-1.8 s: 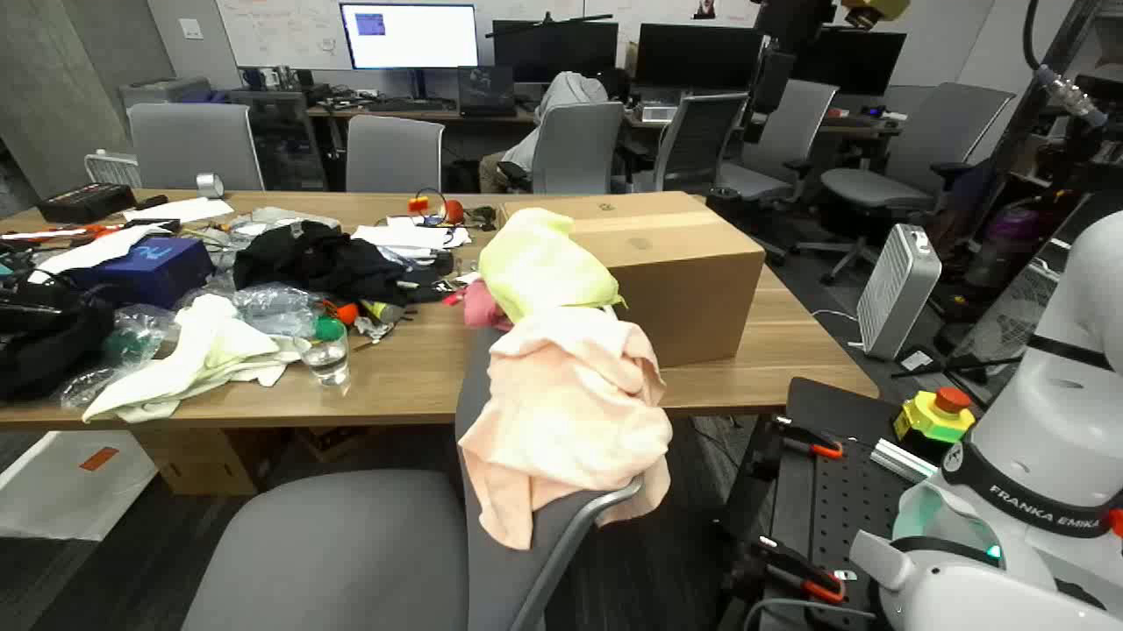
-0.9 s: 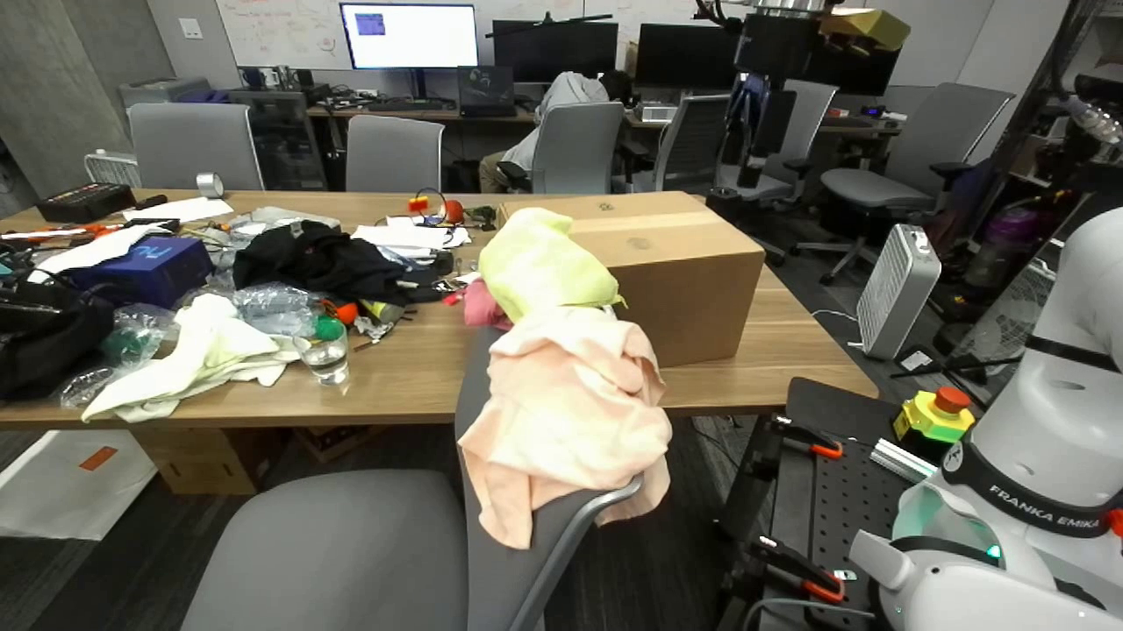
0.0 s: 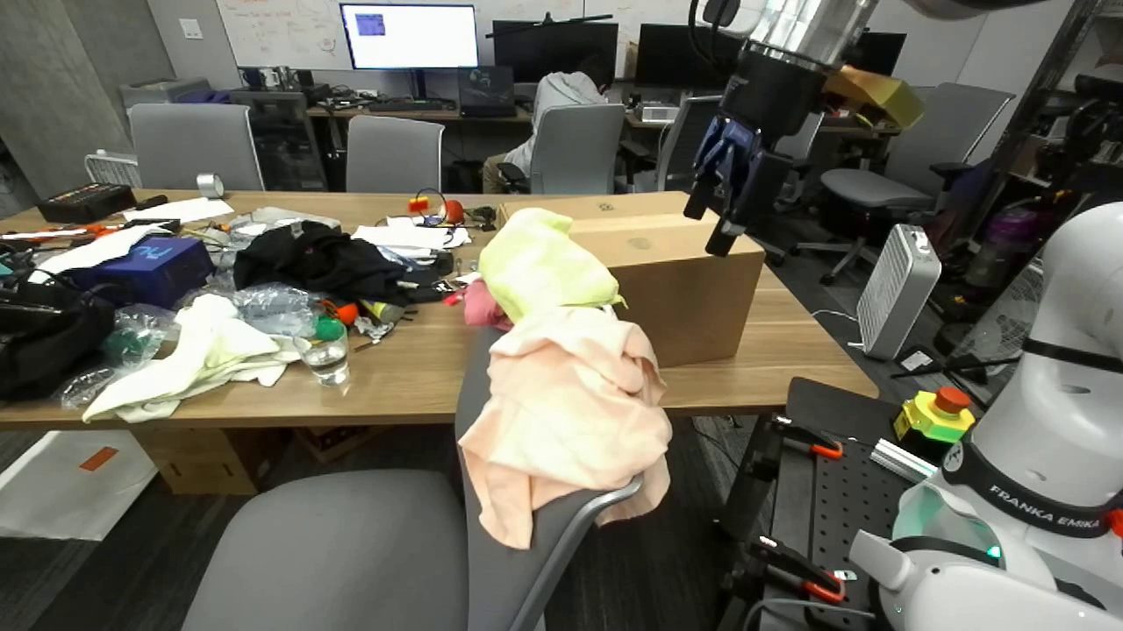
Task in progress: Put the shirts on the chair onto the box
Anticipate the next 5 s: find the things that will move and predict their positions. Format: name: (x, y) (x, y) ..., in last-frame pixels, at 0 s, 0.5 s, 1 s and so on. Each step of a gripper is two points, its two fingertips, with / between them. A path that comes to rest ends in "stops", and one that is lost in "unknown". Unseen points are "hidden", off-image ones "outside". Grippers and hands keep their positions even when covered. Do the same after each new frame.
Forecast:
peach printed shirt: (565, 417) (565, 417) (565, 417) (565, 417) (565, 417) (565, 417) (565, 417) (568, 413) (567, 384) (568, 271) (575, 163)
gripper: (692, 216)/(714, 251) (677, 259)/(706, 310) (665, 301)/(704, 369) (627, 296)/(666, 367) (613, 304)/(647, 375) (615, 325)/(649, 396) (616, 347)/(631, 382) (615, 348)/(617, 353) (597, 274)/(599, 279) (604, 16)/(605, 19) outside

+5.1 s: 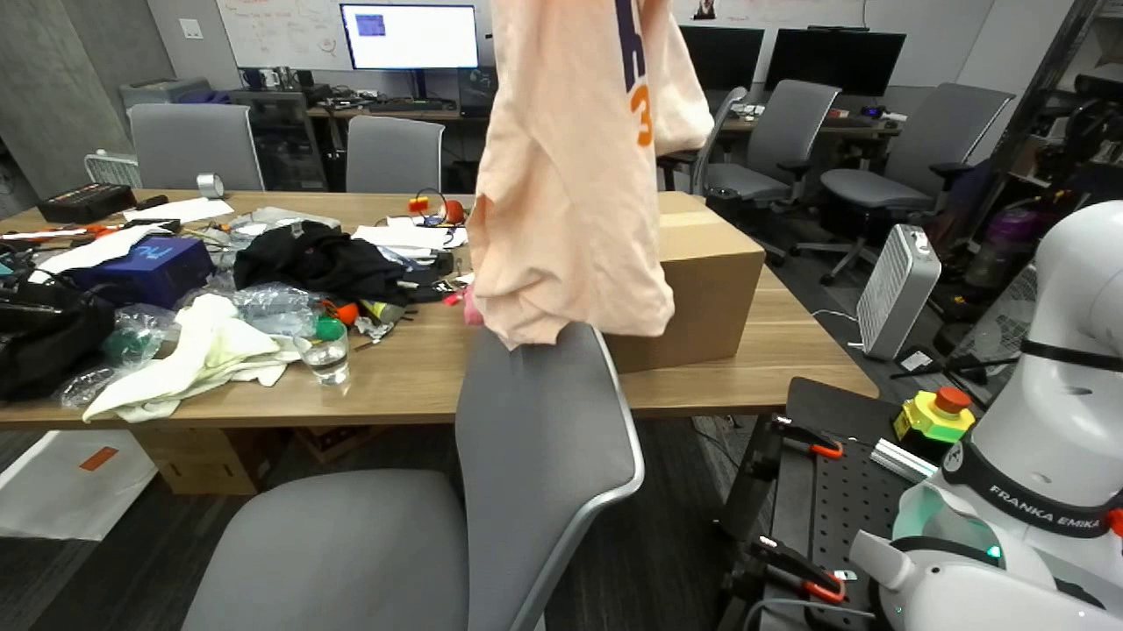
peach printed shirt: (576, 149) (566, 120) (557, 91) (589, 67) (636, 53) (635, 92) (645, 159) (651, 203) stops
gripper: outside outside outside outside outside outside outside outside outside (672, 83)/(674, 106) (666, 199)/(684, 236)

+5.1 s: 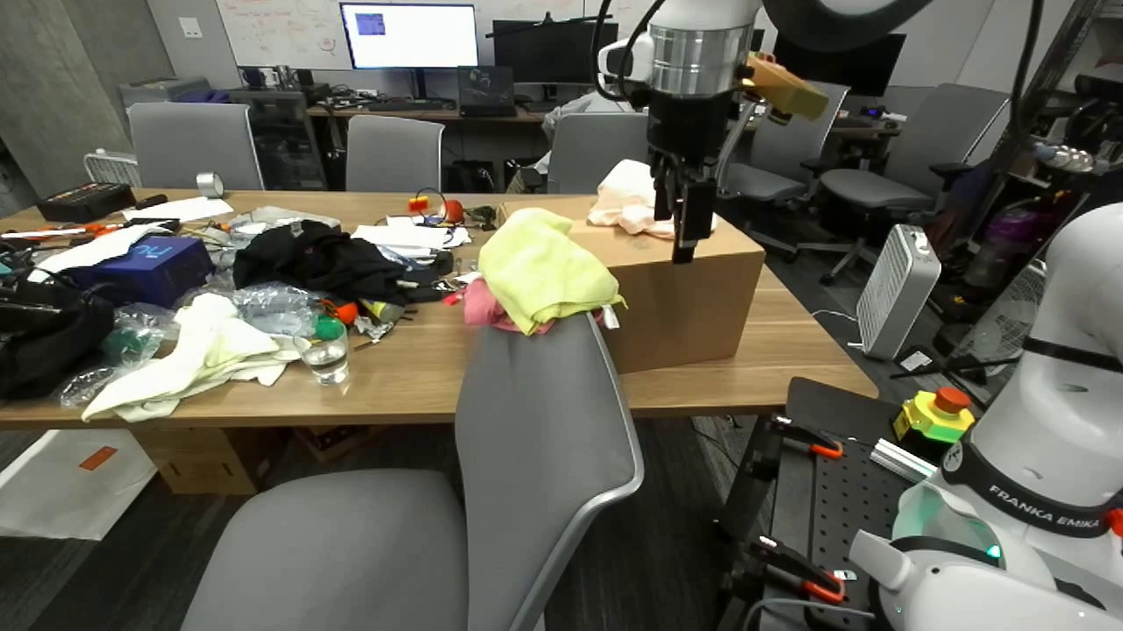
yellow cloth: (546, 270) (546, 270) (546, 270) (546, 270) (546, 270) (546, 270) (545, 270) (544, 266) (546, 260) (557, 210) (568, 155)
gripper: (662, 219)/(681, 259) (628, 235)/(636, 281) (594, 244)/(592, 296) (571, 234)/(561, 292) (566, 221)/(553, 282) (569, 243)/(559, 298) (567, 267)/(563, 287) (562, 267)/(562, 269) (562, 249)/(562, 251) (579, 143)/(579, 145) (595, 44)/(595, 45)

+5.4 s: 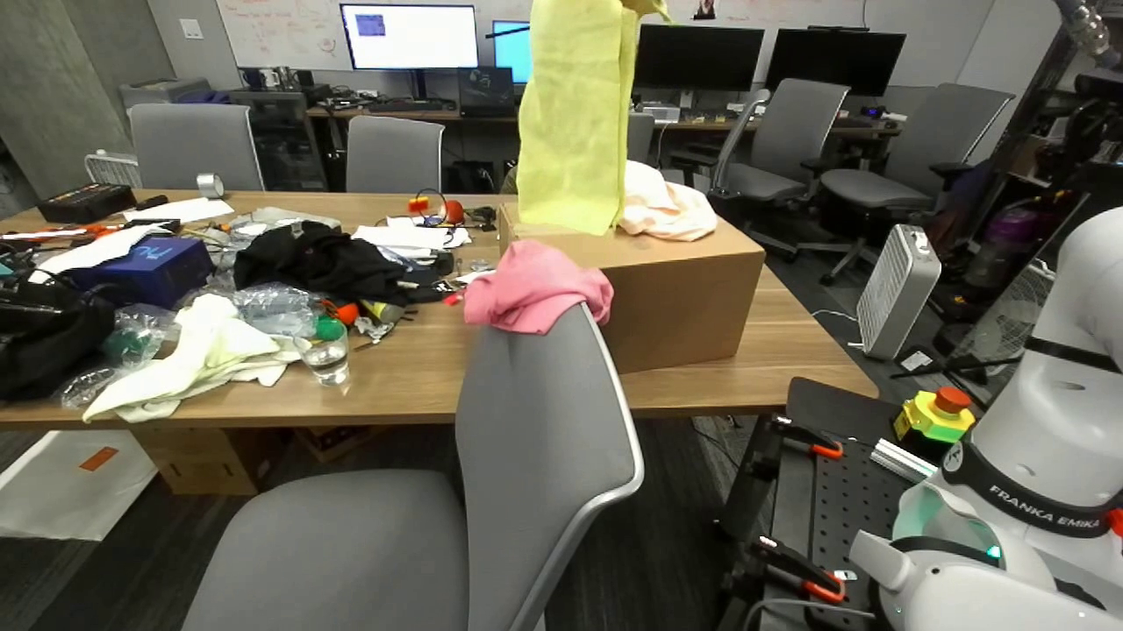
yellow cloth: (577, 110) (581, 86) (612, 79) (623, 108) (619, 210) stops
gripper: outside outside outside outside outside/(627, 4) (637, 8)/(622, 40) (636, 69)/(642, 107) (639, 134)/(660, 177) (608, 165)/(626, 212) (579, 179)/(584, 228) (567, 211)/(569, 263)

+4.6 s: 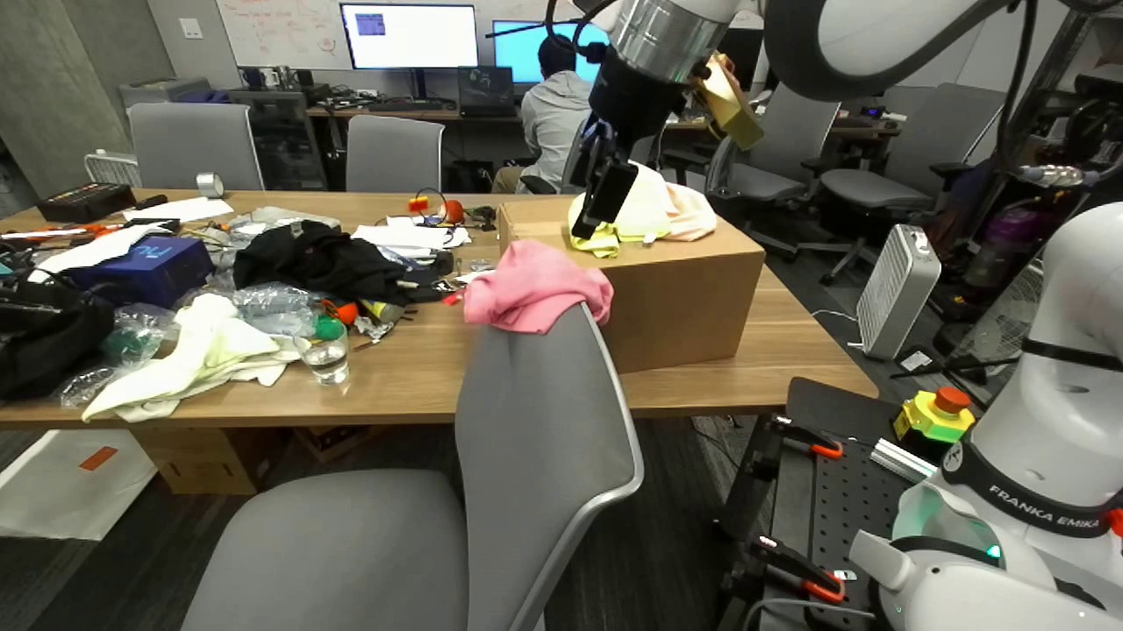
pink shirt: (537, 287) (537, 287) (537, 287) (537, 287) (536, 285) (535, 284) (533, 281) (527, 273) (520, 226) (512, 122) (532, 63)
gripper: (576, 185)/(580, 234) (566, 218)/(567, 271) (559, 248)/(563, 308) (557, 250)/(558, 310) (546, 238)/(542, 297) (540, 239)/(534, 297) (539, 249)/(533, 292) (537, 261)/(536, 270) (514, 213)/(513, 217) (503, 75)/(501, 79) (533, 7)/(531, 10)

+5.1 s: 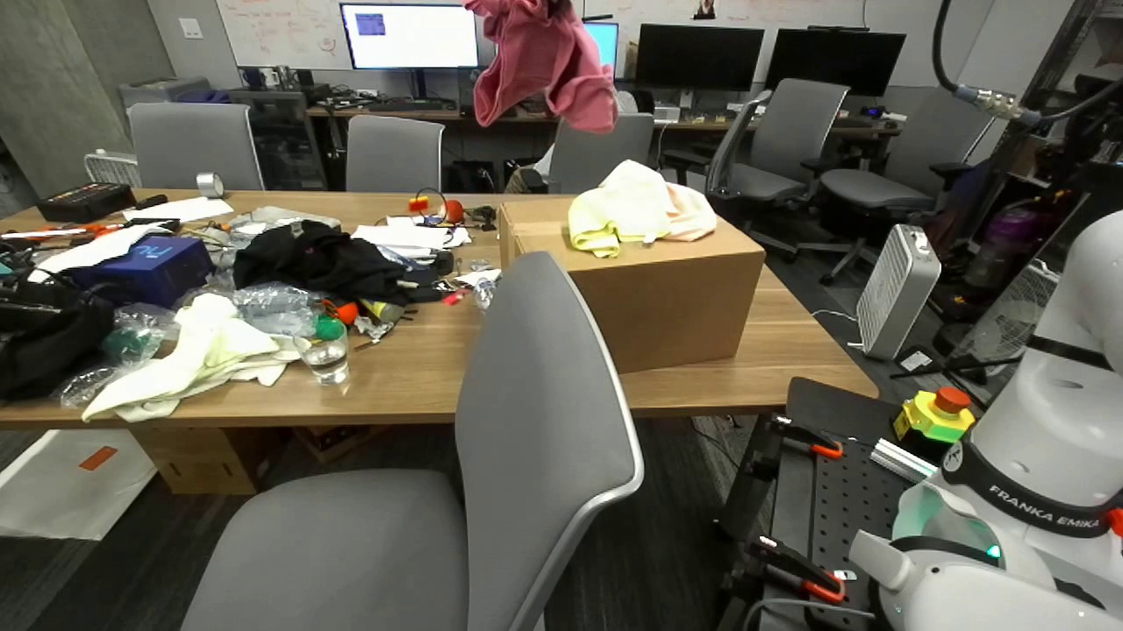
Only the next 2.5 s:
pink shirt: (544, 58) (585, 50) (616, 32) (615, 106) (614, 181) (614, 191)
gripper: (546, 5)/(544, 8) (591, 6)/(588, 9) outside outside (648, 0)/(615, 30) (665, 60)/(643, 92)

